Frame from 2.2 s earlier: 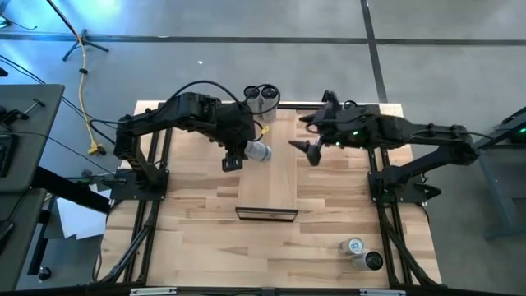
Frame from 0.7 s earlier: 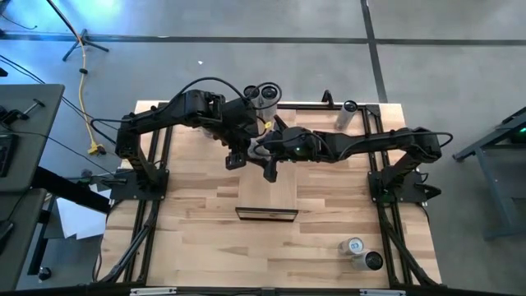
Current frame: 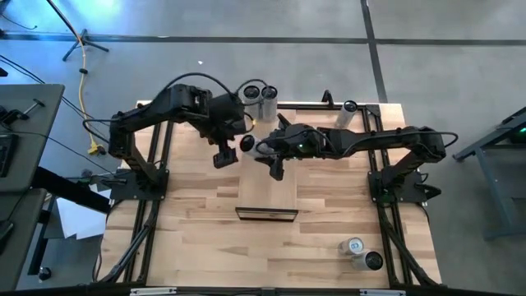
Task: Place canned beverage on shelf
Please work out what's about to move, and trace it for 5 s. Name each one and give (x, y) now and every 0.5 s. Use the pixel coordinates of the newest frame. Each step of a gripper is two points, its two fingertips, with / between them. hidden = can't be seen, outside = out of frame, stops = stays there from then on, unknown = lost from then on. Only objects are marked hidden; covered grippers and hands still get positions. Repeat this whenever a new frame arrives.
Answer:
silver can with black top: (255, 148) (280, 144) (287, 140) (272, 142) (265, 141) (263, 140) (263, 142) (262, 143) stops
robot's left gripper: (232, 140)/(236, 158) (231, 125)/(236, 145) (235, 132)/(240, 148) (227, 127)/(230, 145) (215, 120)/(218, 139) (228, 135)/(228, 152) (231, 135)/(232, 153) (235, 135)/(238, 153) stops
robot's right gripper: (256, 159)/(259, 145) (277, 152)/(279, 138) (286, 146)/(287, 135) (267, 151)/(269, 139) (259, 147)/(262, 134) (258, 147)/(262, 135) (259, 146)/(262, 134) (259, 149)/(262, 136) (254, 152)/(257, 140) stops

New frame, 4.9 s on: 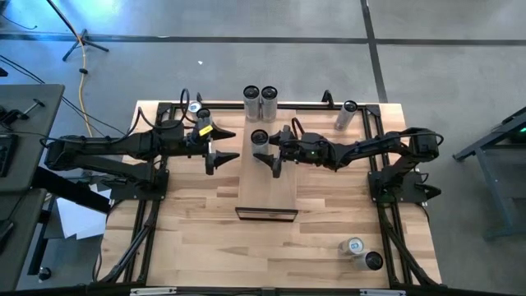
robot's left gripper: (236, 136)/(239, 153) (236, 137)/(239, 154) (237, 139)/(239, 156) (236, 138)/(239, 155) (236, 138)/(239, 154) (236, 138)/(239, 154) (228, 129)/(230, 146) (220, 121)/(223, 139) stops
robot's right gripper: (255, 154)/(259, 141) (255, 156)/(260, 141) (266, 157)/(273, 139) (279, 170)/(281, 152) (275, 183)/(281, 163) (260, 170)/(277, 153) (248, 168)/(268, 155) (249, 159)/(270, 148) (250, 149)/(272, 139) (251, 145)/(272, 136) (254, 142)/(267, 136)

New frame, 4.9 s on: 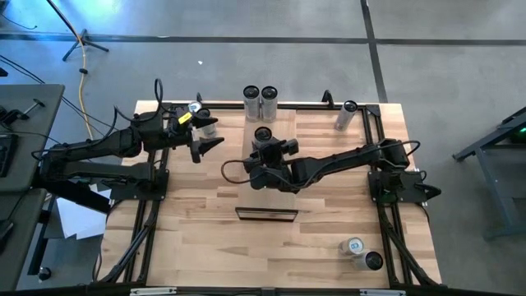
silver can with black top: (263, 144) (269, 145) (274, 146) (274, 145) (274, 141) (274, 144) stops
robot's right gripper: (254, 142)/(268, 136) (254, 146)/(266, 138) (272, 146)/(283, 136) (265, 150)/(268, 138) (266, 147)/(267, 134) (267, 151)/(268, 136) (267, 150)/(269, 136) (267, 149)/(268, 136) (265, 153)/(269, 133) (265, 153)/(269, 135) (266, 154)/(270, 139)

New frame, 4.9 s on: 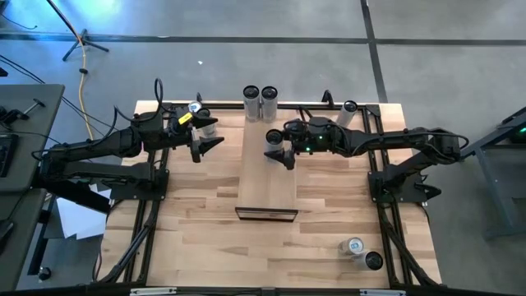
robot's right gripper: (265, 153)/(270, 137) (275, 160)/(277, 143) (295, 171)/(299, 155) (305, 187)/(312, 174) (292, 187)/(300, 182) (271, 206)/(286, 197) (255, 182)/(277, 178) (263, 176)/(285, 172) (261, 172)/(284, 167) (260, 156)/(283, 152) (259, 150)/(281, 146)

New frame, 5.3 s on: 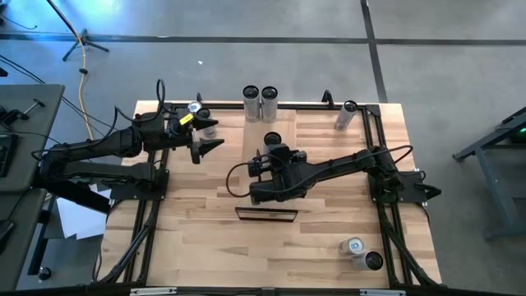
silver can with black top: (272, 149) (273, 150) (274, 151) (276, 149) (278, 145) (281, 140) (268, 132) (257, 124) (253, 120) stops
robot's left gripper: (219, 123)/(223, 139) (219, 123)/(223, 139) (219, 123)/(223, 139) (219, 123)/(223, 138) (219, 123)/(223, 137) (219, 120)/(223, 134) (218, 118)/(223, 133) (214, 122)/(216, 142) (208, 118)/(211, 138) stops
robot's right gripper: (259, 150)/(281, 146) (263, 150)/(277, 148) (265, 153)/(279, 148) (281, 147)/(293, 139) (294, 144)/(307, 136) (278, 145)/(284, 134) (267, 136)/(274, 125) (249, 126)/(258, 117) (246, 127)/(256, 119) (246, 125)/(257, 117) (247, 121)/(260, 113)

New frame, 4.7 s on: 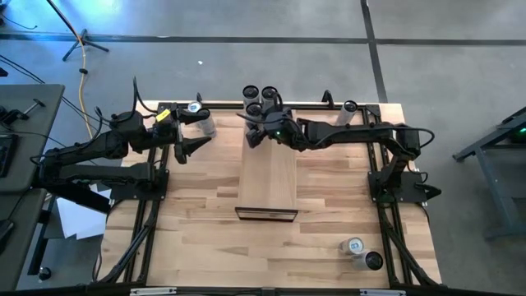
robot's right gripper: (248, 123)/(260, 115) (246, 123)/(258, 115) (245, 125)/(258, 115) (246, 134)/(260, 118) (263, 137)/(276, 121) (262, 150)/(269, 139) (246, 143)/(246, 143) (249, 138)/(249, 138) (251, 132)/(251, 132) (253, 132)/(253, 132) (257, 126)/(257, 126)

